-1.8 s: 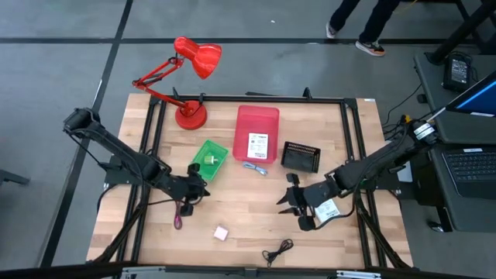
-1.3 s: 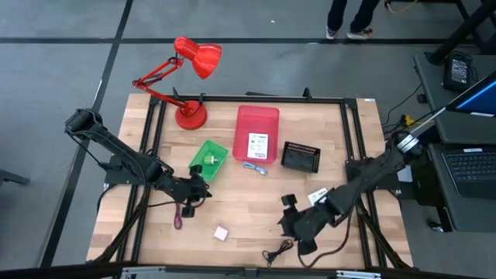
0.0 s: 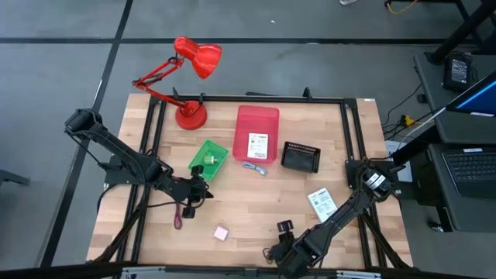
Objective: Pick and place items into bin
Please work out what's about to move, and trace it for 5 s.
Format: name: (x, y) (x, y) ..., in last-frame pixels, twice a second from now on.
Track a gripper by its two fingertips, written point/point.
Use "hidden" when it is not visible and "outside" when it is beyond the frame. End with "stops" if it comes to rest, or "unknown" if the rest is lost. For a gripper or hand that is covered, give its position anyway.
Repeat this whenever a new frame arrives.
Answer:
black coiled cable: (277, 251) (277, 251) (276, 247) (275, 223) (279, 203) (281, 191) (289, 171) (296, 158) stops
robot's left gripper: (213, 197)/(213, 197) (213, 197)/(213, 197) (213, 197)/(213, 197) (213, 197)/(213, 197) (214, 197)/(214, 197) (216, 193)/(216, 193) (216, 191)/(216, 191) (216, 190)/(216, 191) (217, 183)/(217, 183) (218, 178)/(218, 178) (218, 178)/(218, 178)
robot's right gripper: (283, 252)/(281, 244) (284, 248)/(283, 247) (284, 242)/(284, 242) (280, 222)/(280, 222) (282, 202)/(282, 202) (281, 196)/(281, 196) (283, 176)/(283, 176) (298, 161)/(298, 161) (305, 157)/(305, 157) stops

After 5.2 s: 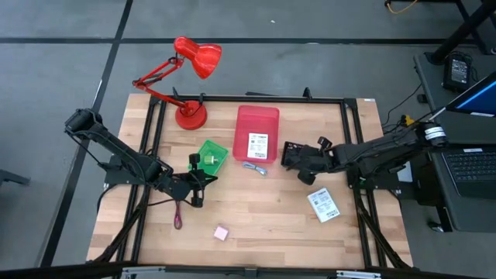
white labelled packet: (323, 205) (323, 205) (323, 205) (323, 205) (323, 205) (323, 205) (323, 205) (320, 204) (305, 204) (300, 204) (297, 204)
robot's left gripper: (218, 178)/(218, 178) (218, 178)/(218, 178) (218, 180)/(218, 180) (218, 180)/(218, 180) (220, 183)/(220, 184) (222, 184)/(222, 184) (224, 187)/(224, 188) (224, 188)/(224, 188) (224, 189)/(224, 189) (229, 191)/(229, 191) (254, 195)/(254, 195)
robot's right gripper: (304, 158)/(305, 158) (302, 159)/(304, 156) (301, 158)/(304, 154) (303, 165)/(303, 164) (309, 181)/(309, 181) (326, 198)/(326, 198) (328, 209)/(328, 209) (320, 214)/(320, 214) (307, 215)/(307, 215) (294, 216)/(294, 216) (301, 218)/(301, 218)

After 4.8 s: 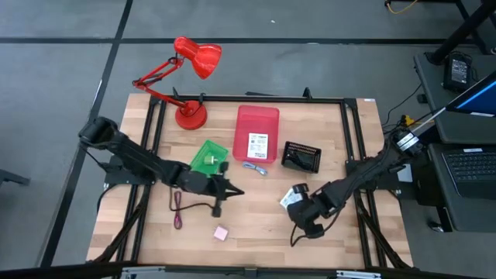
robot's left gripper: (244, 193)/(244, 193) (260, 191)/(260, 191) (261, 189)/(261, 189) (261, 189)/(261, 189) (260, 189)/(260, 189) (269, 190)/(268, 193) (280, 193)/(281, 197) (280, 191)/(282, 194) (281, 191)/(283, 195) (282, 191)/(283, 196) (282, 199)/(282, 200)
robot's right gripper: (298, 215)/(298, 215) (302, 219)/(302, 219) (304, 222)/(304, 222) (303, 220)/(303, 220) (308, 221)/(308, 221) (310, 219)/(310, 219) (310, 218)/(310, 218) (309, 218)/(309, 218) (307, 216)/(307, 216) (304, 214)/(304, 214) (304, 214)/(304, 214)

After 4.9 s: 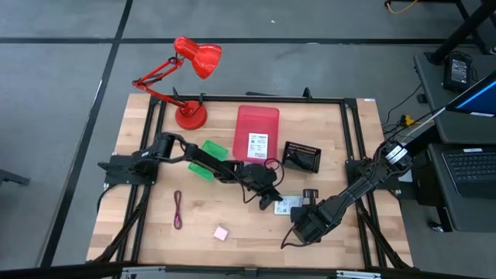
white labelled packet: (291, 205) (289, 206) (281, 192) (276, 173) (268, 153) (258, 135) (256, 138) (255, 138) (252, 135) stops
robot's left gripper: (282, 199)/(282, 200) (281, 199)/(281, 200) (274, 186)/(274, 187) (269, 171)/(269, 172) (264, 147)/(264, 148) (252, 132)/(252, 133) (252, 137)/(252, 139) (250, 135)/(252, 138) (249, 128)/(251, 134) (244, 146)/(245, 150) (242, 139)/(242, 140)
robot's right gripper: (304, 214)/(304, 214) (302, 213)/(302, 213) (302, 209)/(302, 209) (292, 211)/(292, 211) (293, 206)/(293, 206) (292, 202)/(292, 202) (289, 197)/(289, 197) (288, 197)/(288, 197) stops

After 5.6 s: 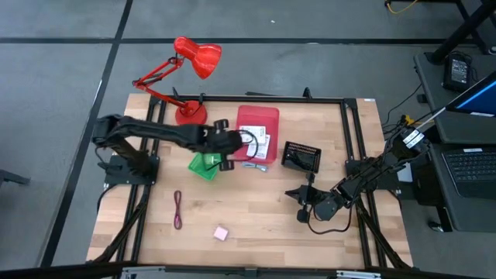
maroon coiled cable: (177, 210) (177, 210) (177, 210) (177, 210) hidden hidden hidden hidden (194, 201) (209, 196) (222, 200)
robot's left gripper: (235, 145)/(235, 146) (216, 170)/(216, 170) (193, 194)/(193, 194) (183, 204)/(184, 205) (175, 211)/(180, 214) (172, 212)/(181, 215) (175, 213)/(181, 215) (179, 214)/(179, 214) (191, 207)/(191, 207) (205, 196)/(205, 197) (225, 199)/(225, 200)
robot's right gripper: (285, 193)/(285, 193) (286, 193)/(286, 193) (280, 186)/(280, 186) (275, 185)/(275, 185) (273, 183)/(273, 183) (272, 183)/(272, 183) (271, 183)/(271, 183) (271, 183)/(271, 183) (271, 183)/(271, 183) (271, 183)/(271, 183) (267, 186)/(267, 186)

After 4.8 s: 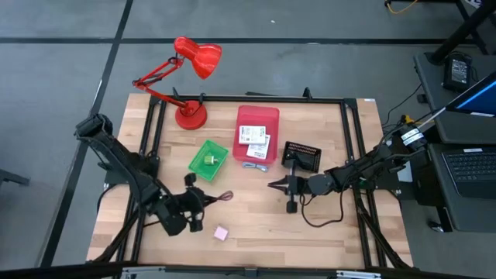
maroon coiled cable: (217, 199) (231, 200) (238, 195) (244, 190) (251, 186) (257, 183) (263, 178) (269, 173) (286, 160) (294, 154) (295, 155)
robot's left gripper: (216, 199)/(216, 199) (234, 199)/(234, 199) (242, 192)/(242, 192) (249, 189)/(249, 189) (258, 184)/(258, 184) (259, 184)/(258, 184) (258, 179)/(257, 183) (247, 179)/(246, 183) (243, 180)/(243, 180) stops
robot's right gripper: (268, 185)/(268, 185) (266, 193)/(266, 188) (261, 197)/(261, 185) (257, 194)/(256, 180) (256, 192)/(255, 179) (256, 188)/(255, 184) (256, 186)/(255, 186) (260, 177)/(260, 177) (281, 161)/(281, 161) (294, 153)/(294, 153) (297, 153)/(297, 153)

